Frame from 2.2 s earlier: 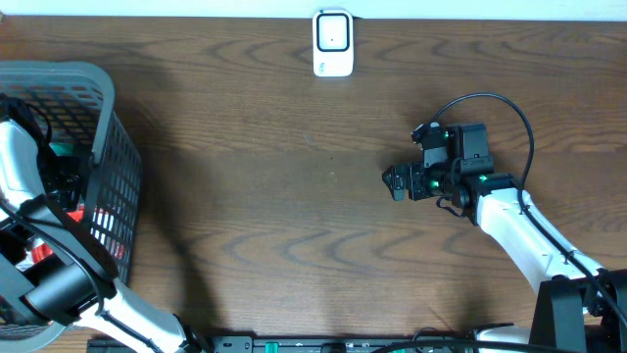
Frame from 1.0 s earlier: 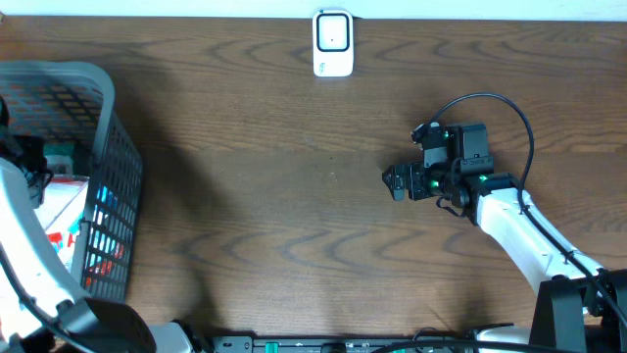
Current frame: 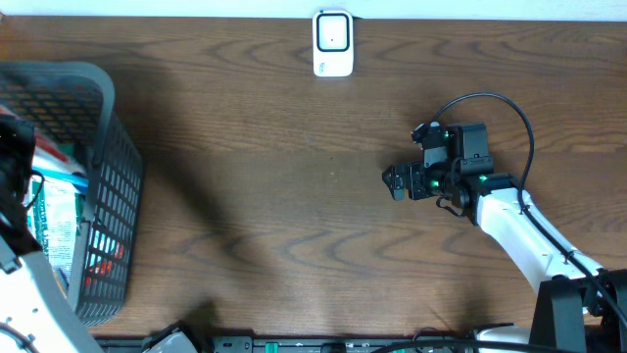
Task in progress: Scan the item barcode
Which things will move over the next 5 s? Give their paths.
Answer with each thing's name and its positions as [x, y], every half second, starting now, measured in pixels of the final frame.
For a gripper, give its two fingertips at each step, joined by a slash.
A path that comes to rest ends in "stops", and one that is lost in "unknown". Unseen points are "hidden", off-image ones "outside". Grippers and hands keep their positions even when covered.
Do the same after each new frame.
packaged red dustpan and brush: [31, 152] [74, 134] [116, 118] [151, 113] [172, 131] [192, 149] [209, 163] stops
robot's left gripper: [1, 99]/[1, 97] [66, 63]/[67, 61] [159, 64]/[160, 63] [196, 66]/[197, 65] [210, 62]/[211, 61] [241, 58]/[243, 57] [207, 57]/[226, 49] [188, 51]/[211, 41] [84, 6]/outside outside outside

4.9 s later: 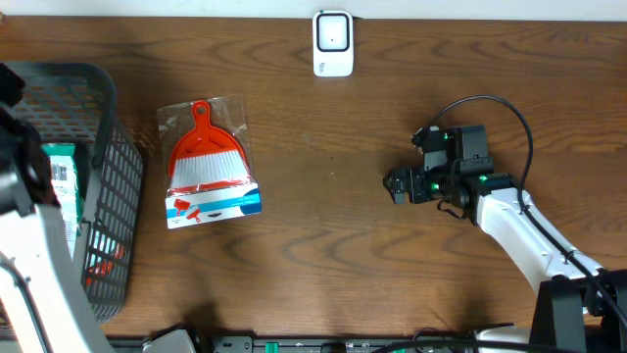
robot's left gripper: outside outside/[6, 63] outside/[10, 83] outside/[35, 109] [7, 158]/[54, 126] outside/[37, 135] outside/[13, 131] [16, 161]/[66, 141] [16, 167]/[67, 149] [33, 170]/[83, 155] [34, 176]/[84, 162]

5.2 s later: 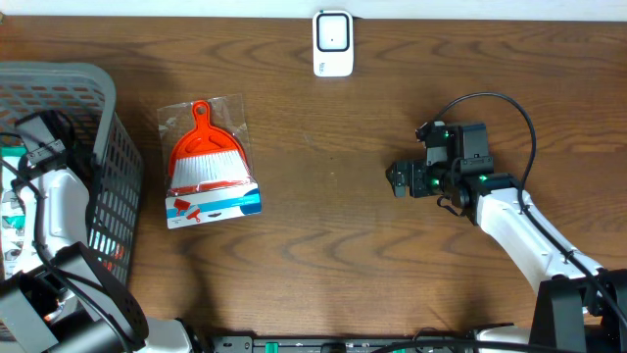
flat green and white packet: [38, 226] [38, 226] [38, 226] [40, 225] [45, 222] [47, 215] [39, 199] [42, 168] [125, 123] [229, 92] [233, 137]
robot's left gripper: [27, 180]/[77, 165] [22, 180]/[72, 166] [30, 176]/[58, 167] [43, 172]/[46, 171] [34, 170]/[36, 169] outside outside outside outside [241, 5]/[243, 6] [243, 65]/[244, 65]

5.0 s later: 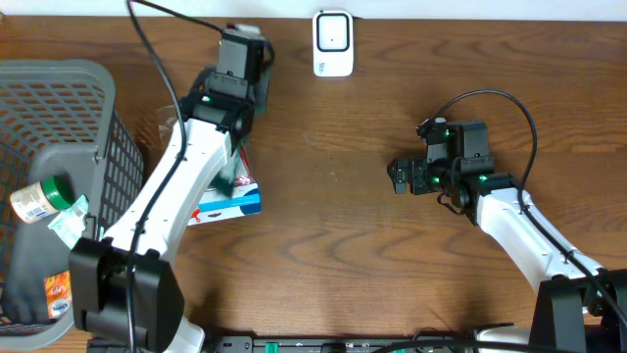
flat green and white packet: [233, 137] [223, 176] [211, 184] [213, 186] stops
robot's left gripper: [243, 65]/[244, 65] [254, 119]/[256, 119] [269, 146]/[284, 150] [261, 62]/[302, 72] outside outside outside/[32, 120] [42, 194]/[56, 147] [18, 184]/[16, 134] [31, 205]/[25, 161] [37, 196]/[33, 169]
robot's right gripper: [389, 168]/[430, 162] [389, 167]/[430, 161] [389, 166]/[430, 161] [389, 166]/[430, 161] [389, 166]/[430, 160] [387, 166]/[427, 160] [387, 166]/[427, 160] [387, 169]/[427, 163] [390, 183]/[431, 178] stops

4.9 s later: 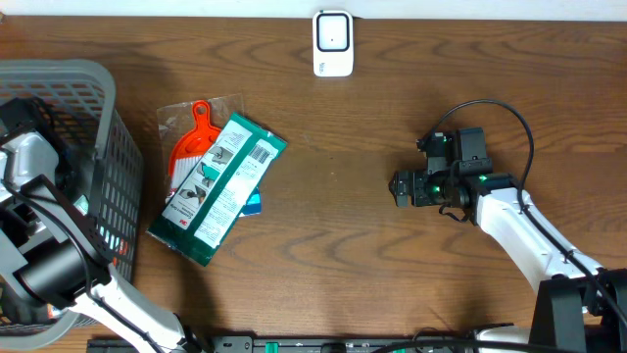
small jar with green lid: [41, 199] hidden [41, 186] hidden hidden hidden hidden [233, 198] [255, 199] [259, 194] [265, 191]
robot's left gripper: [37, 195]/[33, 170] [40, 195]/[35, 167] [44, 187]/[41, 158] outside outside [32, 15]/outside [230, 75]/[262, 65] [231, 167]/[264, 157] [261, 197]/[291, 186] [265, 191]/[290, 177] [270, 191]/[294, 176]

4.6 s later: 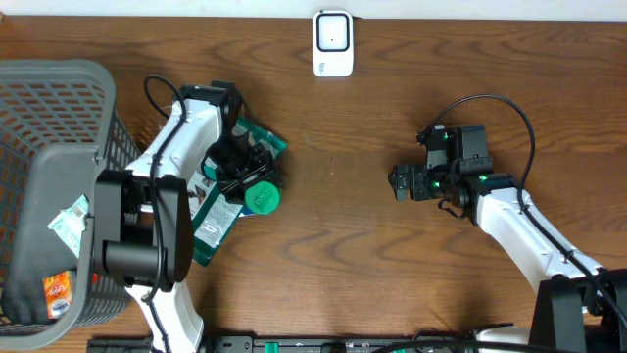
small jar with green lid: [259, 192] [266, 190] [277, 185] [280, 188] [284, 191] [298, 208] stops
robot's left gripper: [264, 190]/[289, 176] [273, 188]/[296, 173] [284, 179]/[307, 164] [283, 190]/[306, 172] [283, 186]/[308, 164] [282, 187]/[310, 163] [270, 141]/[301, 121] outside outside outside outside

